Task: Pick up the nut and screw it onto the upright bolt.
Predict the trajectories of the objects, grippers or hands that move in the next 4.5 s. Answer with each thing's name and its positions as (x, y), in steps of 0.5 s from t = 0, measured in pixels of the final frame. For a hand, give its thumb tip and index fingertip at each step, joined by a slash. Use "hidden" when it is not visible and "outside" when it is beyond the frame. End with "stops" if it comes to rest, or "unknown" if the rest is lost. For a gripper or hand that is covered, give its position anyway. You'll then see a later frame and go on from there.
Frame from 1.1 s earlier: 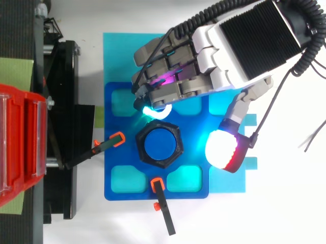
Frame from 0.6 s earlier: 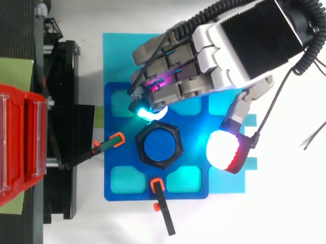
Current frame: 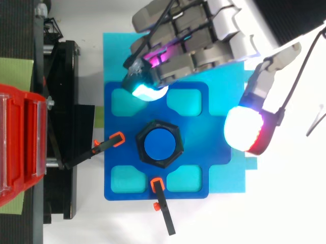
five-fingered robot hand: (241, 143)/(141, 93) (276, 116)/(176, 55) (321, 98)/(222, 33) (324, 116)/(249, 47) (325, 127)/(270, 56) (325, 104)/(269, 38) (325, 82)/(268, 21) stops

